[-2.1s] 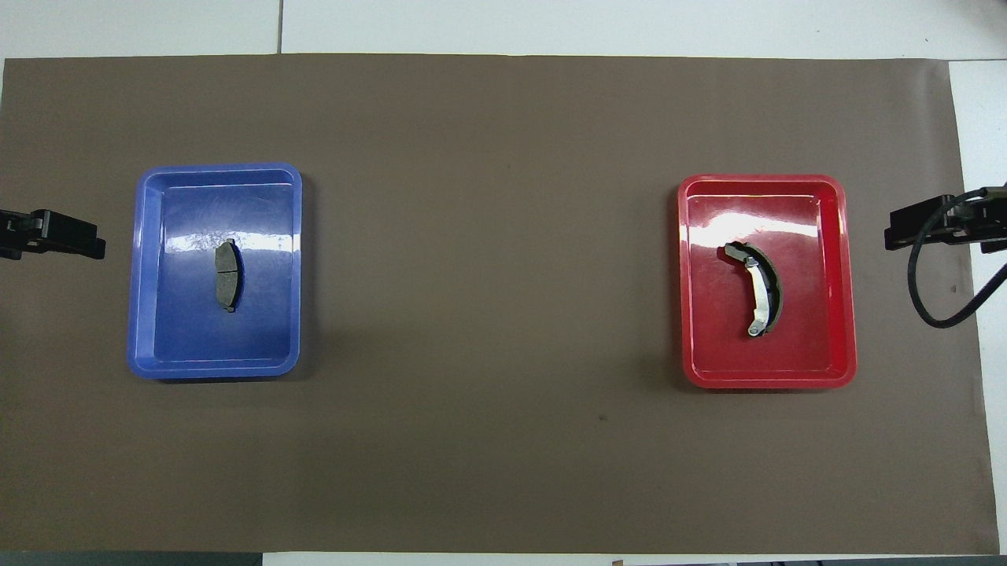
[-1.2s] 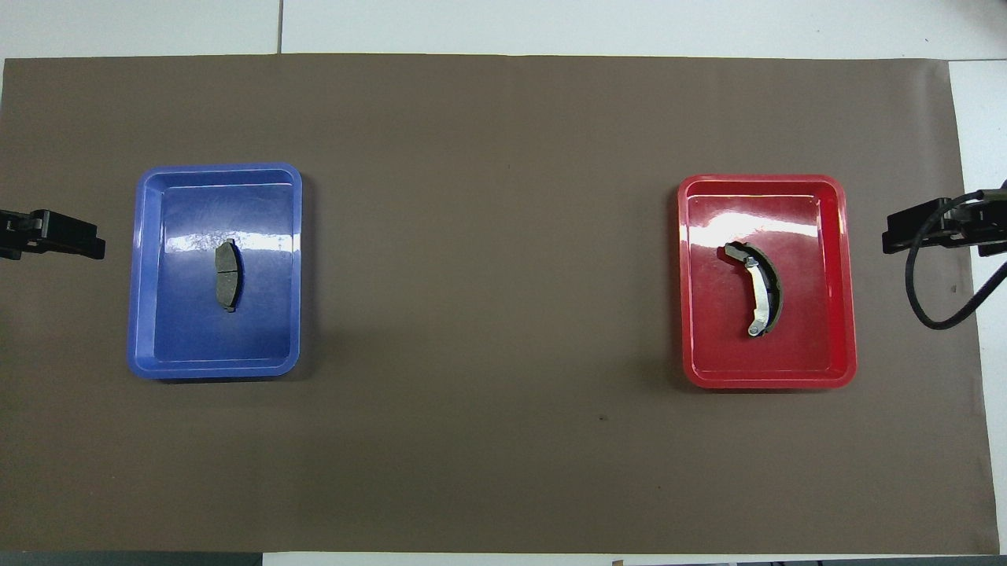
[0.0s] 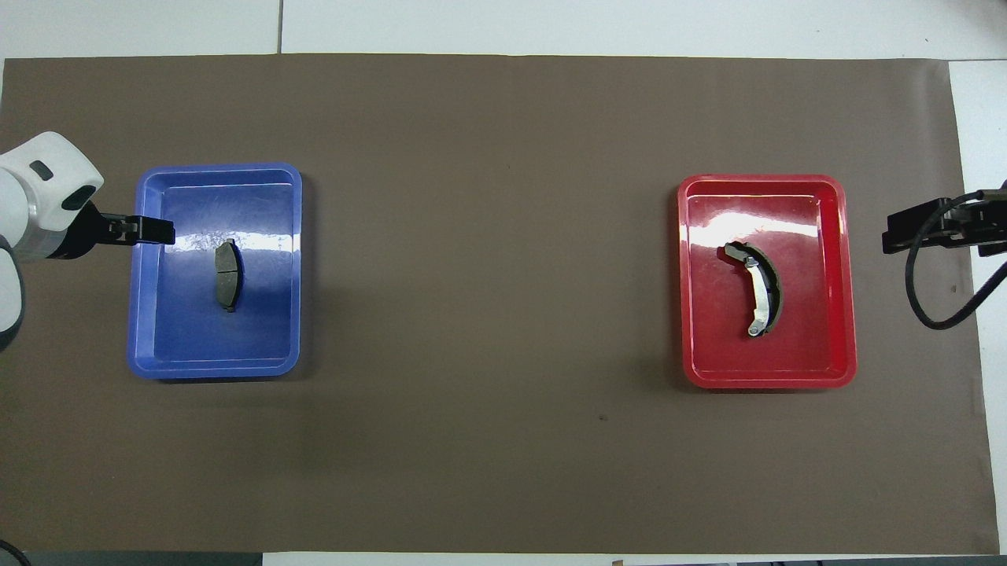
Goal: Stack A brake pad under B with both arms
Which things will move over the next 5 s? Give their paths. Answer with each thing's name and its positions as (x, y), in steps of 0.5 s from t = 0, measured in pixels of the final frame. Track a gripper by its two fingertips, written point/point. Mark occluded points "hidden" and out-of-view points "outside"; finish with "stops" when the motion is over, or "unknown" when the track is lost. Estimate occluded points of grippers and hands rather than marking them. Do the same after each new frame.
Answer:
flat dark grey brake pad: (227, 275) (227, 275) (227, 275) (227, 275) (222, 276) (223, 267) (296, 257) (411, 264) (453, 262) (469, 266) (470, 269)
curved silver and black brake shoe: (758, 286) (758, 286) (758, 286) (758, 286) (758, 286) (758, 286) (758, 286) (758, 286) (757, 284) (737, 262) (698, 251)
robot's left gripper: (166, 233)/(100, 232) (219, 235)/(161, 235) (234, 251)/(180, 252) (240, 264)/(187, 267) (230, 264)/(205, 265) (230, 255)/(207, 255) (299, 242)/(275, 242) (420, 251)/(397, 252) (470, 247)/(448, 249) (477, 250)/(455, 252) (487, 261)/(453, 264)
robot's right gripper: (981, 245)/(890, 243) (988, 247)/(898, 243) (972, 237)/(885, 234) (895, 241)/(820, 246) (828, 260)/(766, 268) (802, 275)/(746, 287) (795, 281)/(741, 293) (783, 285)/(740, 295) (772, 289)/(747, 294) (759, 269)/(732, 269) (722, 261)/(694, 262)

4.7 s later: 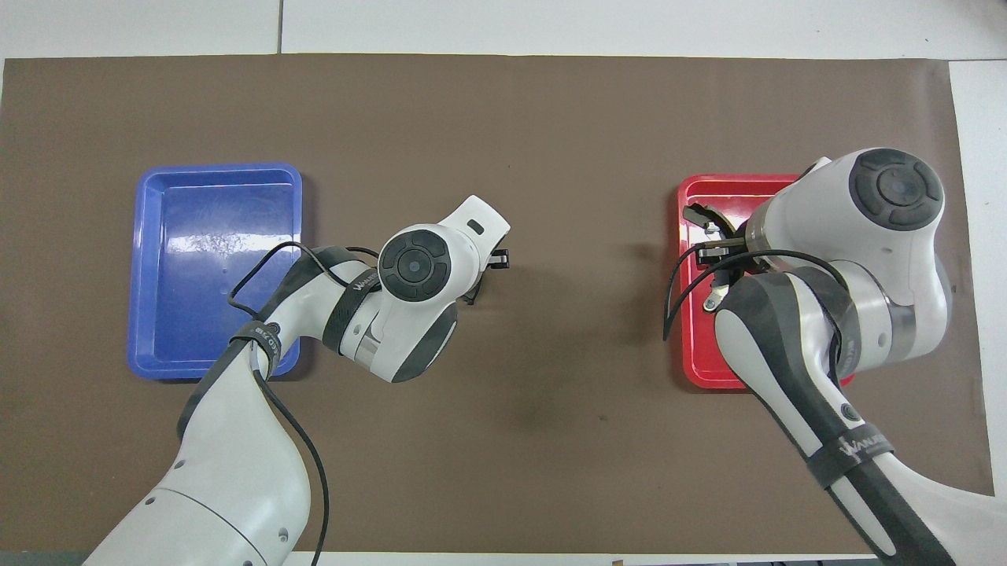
curved silver and black brake shoe: (717, 255) (680, 248) (612, 245) (518, 248) hidden hidden hidden hidden hidden hidden hidden
robot's left gripper: (481, 256)/(458, 258) (486, 256)/(433, 262) (355, 215)/(294, 214) (207, 219)/(141, 208) (121, 244)/(47, 233) (102, 254)/(26, 244) stops
robot's right gripper: (736, 263)/(708, 265) (718, 254)/(689, 256) (636, 257)/(608, 256) (523, 266)/(496, 263) (500, 280)/(474, 278) (499, 280)/(474, 277) (500, 278)/(475, 276) (498, 277)/(473, 275) (496, 275)/(471, 273) (501, 277)/(457, 274) (559, 227)/(499, 223)

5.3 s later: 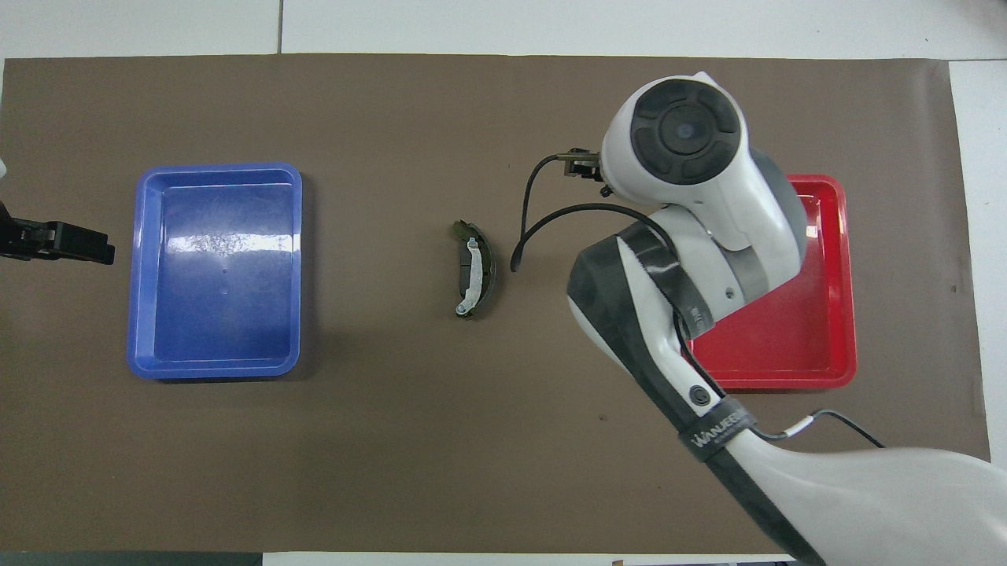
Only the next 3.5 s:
robot's right gripper: (667, 176)/(598, 169) (834, 189)/(749, 179) (984, 237)/(889, 232) outside/(924, 261) outside/(921, 255) (1005, 260)/(910, 255) (1001, 263)/(907, 257) (985, 261)/(891, 257)

